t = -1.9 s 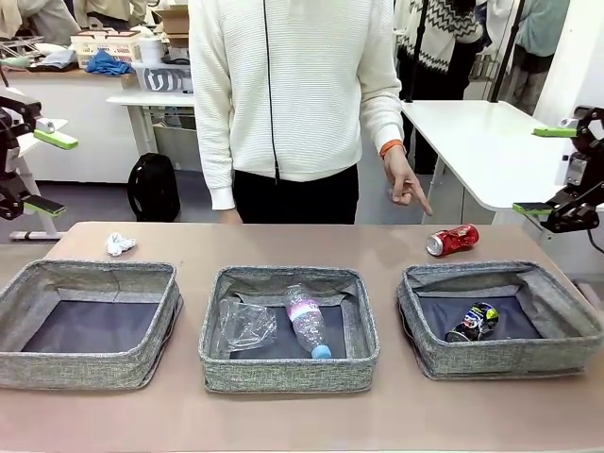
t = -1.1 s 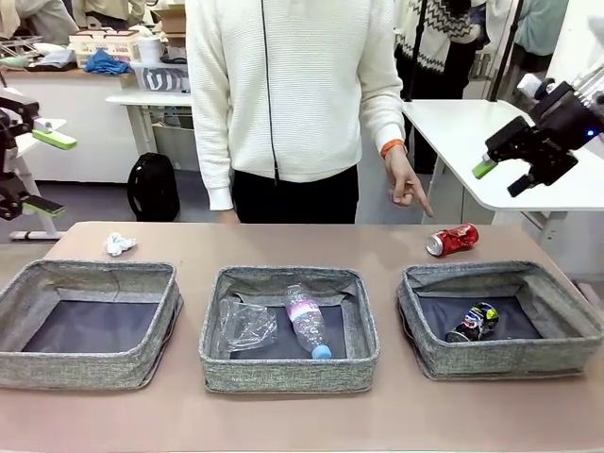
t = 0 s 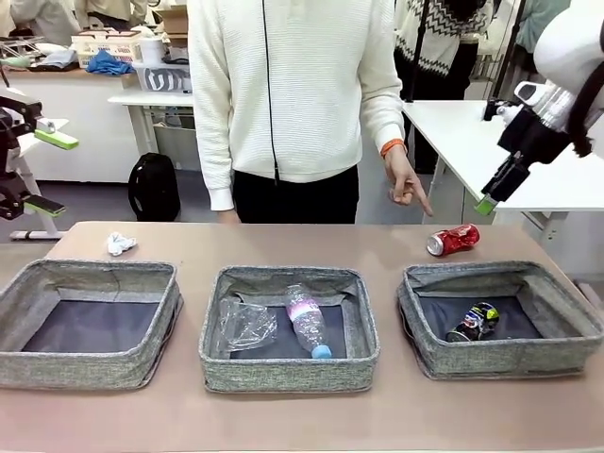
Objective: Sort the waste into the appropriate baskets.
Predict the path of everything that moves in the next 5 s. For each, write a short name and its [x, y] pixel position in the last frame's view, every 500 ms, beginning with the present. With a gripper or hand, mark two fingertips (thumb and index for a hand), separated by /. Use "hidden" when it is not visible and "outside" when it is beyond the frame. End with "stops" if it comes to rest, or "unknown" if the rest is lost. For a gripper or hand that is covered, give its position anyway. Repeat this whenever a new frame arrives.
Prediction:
crushed red soda can: [453, 241] [453, 241] [453, 241] [453, 241] [453, 241] [453, 241] [453, 245] [461, 242] [494, 226] [514, 212] [534, 198]
hand on the left: [241, 233]/[231, 248] [241, 233]/[231, 248] [241, 233]/[231, 248] [241, 233]/[231, 248] [240, 234]/[230, 249] [240, 235]/[230, 250] [239, 235]/[230, 250] [238, 235]/[229, 250] [235, 237]/[226, 252] [228, 238]/[220, 253] [222, 238]/[214, 253]
hand on the right: [397, 201]/[432, 214] [397, 200]/[432, 213] [395, 199]/[431, 214] [395, 199]/[430, 214] [394, 200]/[428, 215] [394, 201]/[428, 216] [394, 202]/[427, 217] [393, 201]/[422, 214] [388, 199]/[400, 204] [368, 210]/[378, 219] [347, 221]/[357, 234]
robot's right gripper: [486, 195]/[479, 210] [485, 196]/[475, 210] [462, 203]/[467, 229] [455, 218]/[462, 243] [439, 227]/[447, 251] [441, 243]/[443, 250] [441, 249]/[442, 249] [442, 245]/[445, 253] [490, 220]/[491, 227] [522, 191]/[518, 197] [522, 191]/[518, 197]

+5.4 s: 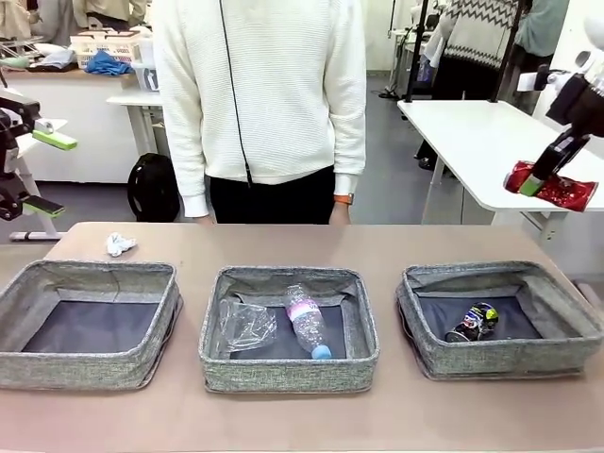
crushed red soda can: [550, 187] [551, 164] [552, 160] [552, 156] [542, 148] [482, 102] [382, 56] [344, 49] [341, 64] [326, 68] [321, 70]
hand on the left: [217, 239]/[210, 254] [228, 239]/[220, 254] [234, 237]/[225, 252] [238, 236]/[228, 251] stops
hand on the right: [330, 230]/[340, 246] [339, 232]/[347, 248] [340, 232]/[349, 248] stops
robot's right gripper: [532, 188]/[525, 192] [533, 169]/[521, 169] [533, 166]/[521, 166] [534, 165]/[521, 164] [533, 160]/[518, 158] [471, 111]/[451, 104] [379, 70]/[358, 67] [347, 64]/[325, 65] [342, 80]/[322, 82] [328, 83]/[307, 84] [325, 84]/[304, 86]

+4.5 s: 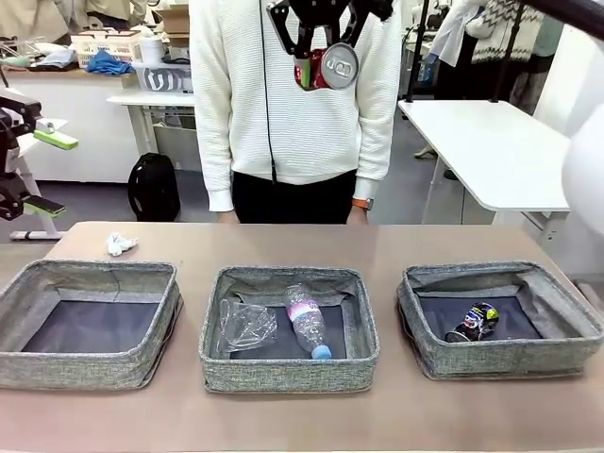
crushed red soda can: [326, 68] [321, 70] [321, 70] [322, 70] [322, 70] [322, 70] [322, 70] [324, 71] [351, 73] [431, 177] [481, 288]
hand on the right: [344, 232]/[355, 248] [343, 232]/[354, 248] [343, 232]/[353, 248] [343, 232]/[352, 248] [348, 218]/[349, 224] [398, 197]/[435, 215] [409, 207]/[450, 229] [409, 207]/[450, 229] [408, 205]/[449, 227] [411, 201]/[452, 224] [415, 198]/[458, 220]
robot's right gripper: [328, 83]/[307, 84] [325, 84]/[304, 86] [325, 84]/[304, 86] [325, 84]/[304, 86] [325, 84]/[304, 86] [325, 84]/[304, 86] [325, 84]/[304, 86] [325, 85]/[305, 87] [348, 88]/[330, 88] [425, 179]/[406, 178] [478, 295]/[459, 292]

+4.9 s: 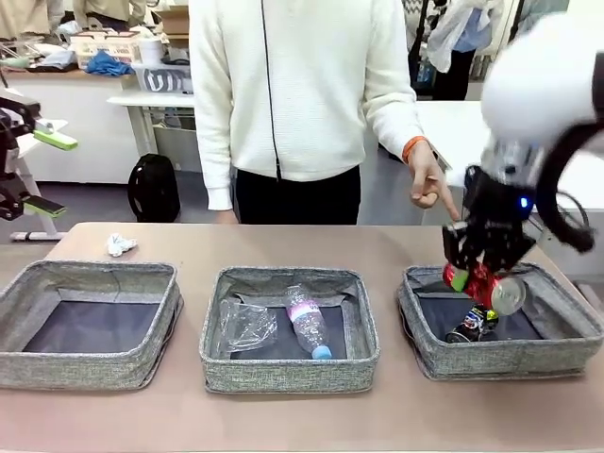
crushed red soda can: [484, 286] [468, 294] [453, 302] [437, 310] stops
hand on the left: [238, 233]/[228, 248] [239, 233]/[229, 249] [240, 234]/[230, 249] [241, 234]/[231, 249] [232, 235]/[223, 250] [222, 236]/[214, 251] [213, 237]/[206, 252] [217, 235]/[209, 249] [220, 229]/[213, 242] [207, 202]/[207, 211] [183, 193]/[154, 200]
hand on the right: [415, 198]/[458, 220] [415, 199]/[457, 222] [415, 201]/[456, 224] [415, 202]/[456, 226] [387, 211]/[417, 233] [358, 220]/[378, 239] [329, 229]/[339, 245] [331, 229]/[340, 245] [333, 229]/[343, 246] [339, 231]/[349, 247] [343, 231]/[353, 247]
robot's right gripper: [478, 288]/[458, 286] [478, 281]/[461, 274] [489, 286]/[452, 270] [488, 286]/[451, 270] [469, 258]/[433, 229] [473, 203]/[476, 152] [472, 208]/[474, 158] stops

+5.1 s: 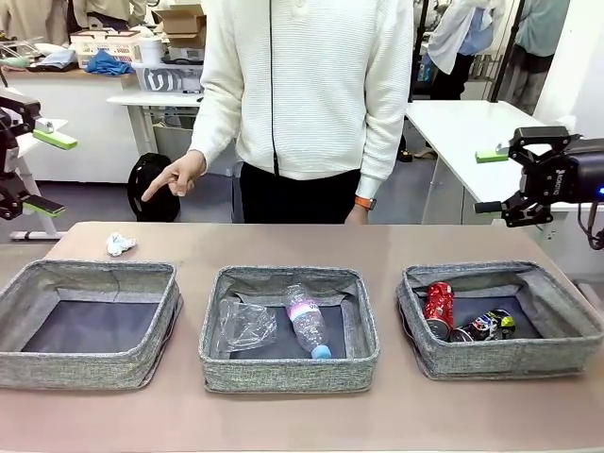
hand on the left: [180, 193]/[143, 200] [181, 203]/[142, 210] [181, 204]/[143, 211] stops
robot's left gripper: [71, 148]/[59, 208] [71, 148]/[59, 208] [73, 159]/[55, 204] [72, 174]/[34, 175] [76, 179]/[40, 180] [98, 207]/[57, 206] [118, 216]/[77, 214] [131, 237]/[93, 237] [134, 236]/[97, 236] [130, 238]/[104, 238] [127, 237]/[111, 237]

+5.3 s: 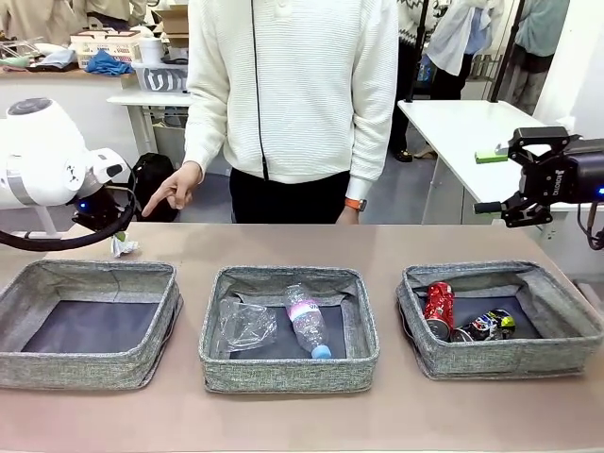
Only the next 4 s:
crumpled white tissue: [123, 245] [123, 245] [110, 241] [39, 214] [28, 212] [99, 209] [221, 205] [242, 147] [264, 89]
hand on the left: [179, 207]/[142, 215] [177, 208]/[142, 216] [188, 207]/[157, 217] [208, 219]/[206, 229] [210, 233]/[203, 246] [206, 234]/[198, 248] [210, 237]/[201, 251] [221, 235]/[212, 250] [233, 233]/[223, 248]
hand on the right: [335, 231]/[344, 248] [333, 231]/[343, 248] [326, 230]/[335, 247] [317, 229]/[327, 246] [316, 230]/[326, 247] [318, 230]/[328, 247] [324, 230]/[333, 247] [331, 231]/[340, 248] [338, 232]/[348, 248]
robot's left gripper: [121, 237]/[116, 237] [120, 238]/[117, 238] [110, 234]/[107, 234] [30, 200]/[27, 201] [16, 204]/[12, 204] [97, 202]/[92, 203] [214, 188]/[208, 188] [246, 92]/[240, 92] [263, 62]/[257, 63]

